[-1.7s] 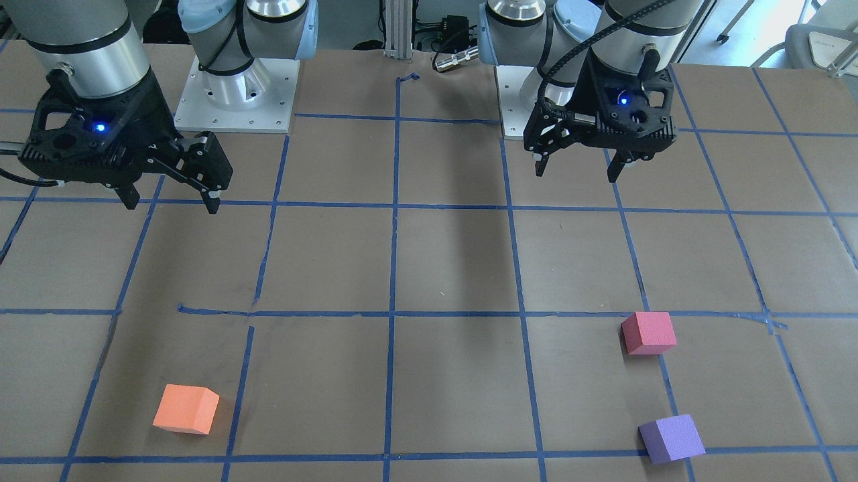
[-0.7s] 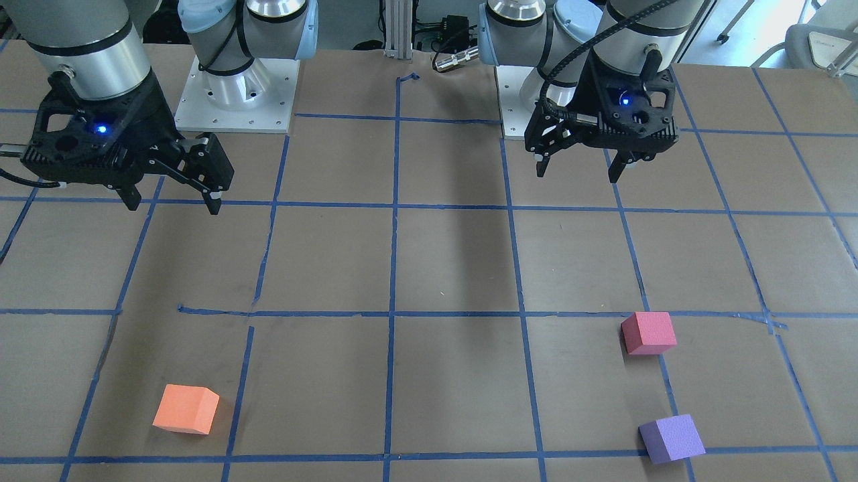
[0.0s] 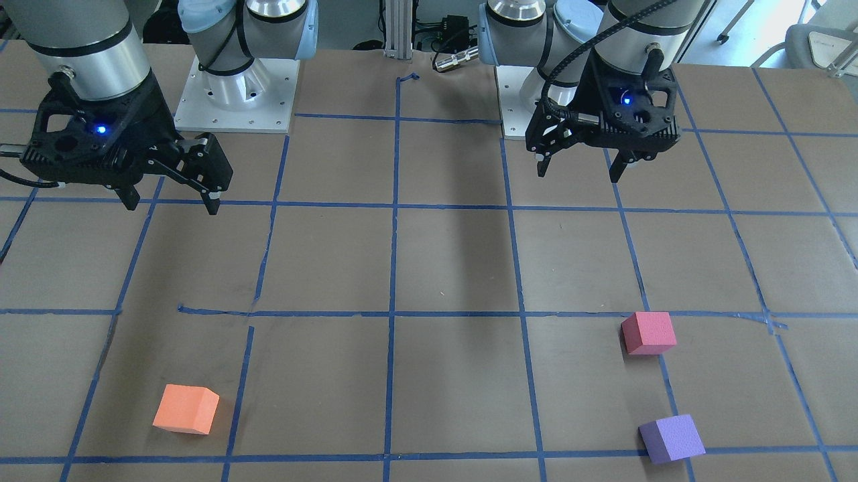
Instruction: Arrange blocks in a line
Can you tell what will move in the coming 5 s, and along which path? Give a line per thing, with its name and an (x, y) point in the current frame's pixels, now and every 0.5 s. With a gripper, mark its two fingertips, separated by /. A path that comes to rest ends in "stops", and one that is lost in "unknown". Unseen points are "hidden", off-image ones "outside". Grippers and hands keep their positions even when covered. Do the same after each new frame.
orange block: (186, 410) (186, 410) (186, 410) (186, 410) (186, 410) (186, 410) (188, 411) (190, 412) (192, 414) (258, 410) (329, 405)
robot's right gripper: (213, 210)/(138, 206) (193, 243)/(119, 237) (190, 356)/(120, 350) (195, 407)/(131, 403) (206, 402)/(147, 400) (213, 401)/(157, 399) (216, 410)/(162, 407) (208, 411)/(173, 410) (213, 416)/(176, 415) (306, 407)/(268, 410) (395, 395)/(359, 398)

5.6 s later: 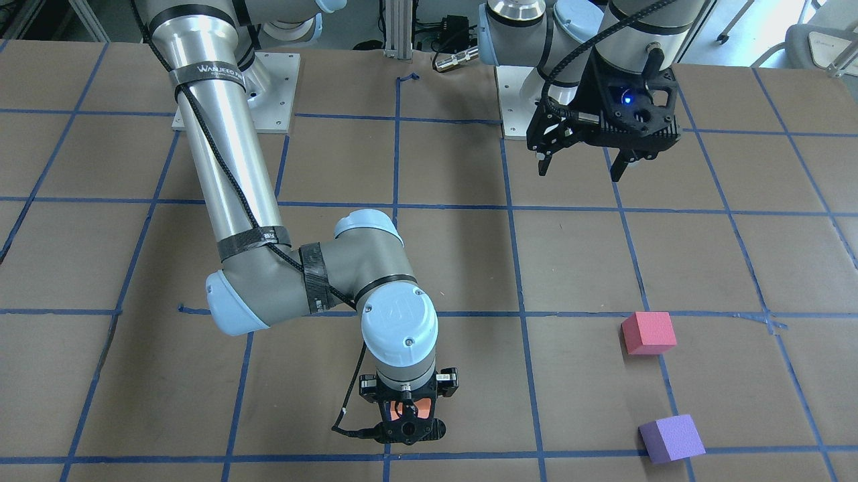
orange block: (412, 400) (412, 400) (412, 400) (412, 400) (412, 400) (412, 400) (412, 400) (412, 400) (412, 400) (433, 398) (492, 393)
robot's left gripper: (609, 179)/(543, 174) (609, 179)/(543, 174) (610, 178)/(544, 173) (615, 187)/(549, 183) (613, 236)/(548, 232) (514, 297)/(456, 293) (456, 357)/(405, 358) (442, 381)/(388, 387) (440, 397)/(388, 406) (434, 399)/(396, 406) (471, 397)/(439, 404)
robot's right gripper: (429, 397)/(395, 400) (433, 397)/(392, 400) (435, 393)/(380, 397) (378, 352)/(311, 353) (296, 232)/(223, 236) (272, 194)/(202, 198) (264, 194)/(192, 196) (247, 196)/(173, 197) stops

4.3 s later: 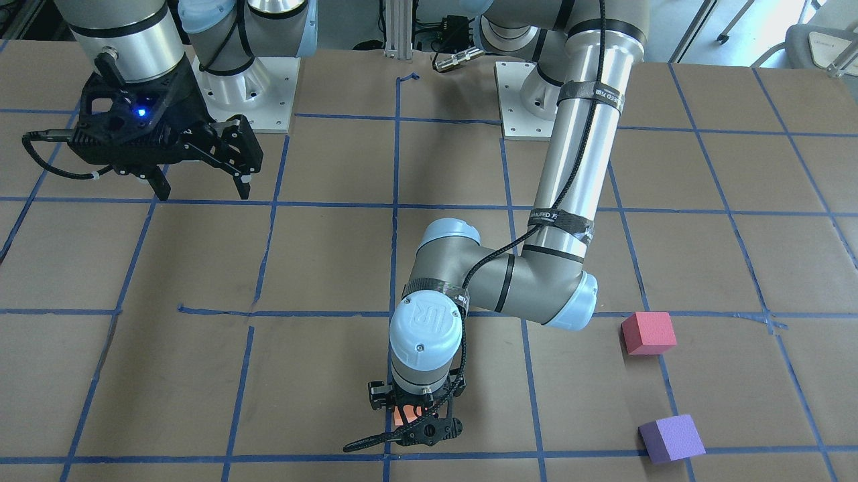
orange block: (412, 400) (470, 395) (529, 390) (578, 386) (618, 383) (657, 381) (666, 380) (663, 379) stops
robot's left gripper: (437, 399)/(391, 407) (446, 398)/(414, 404) (522, 395)/(489, 402) (618, 379)/(584, 383) (674, 376)/(641, 376) (680, 381)/(648, 380) (675, 385)/(644, 384) (672, 383)/(642, 382) (672, 383)/(640, 383) (686, 362)/(633, 360) (677, 295)/(614, 287)

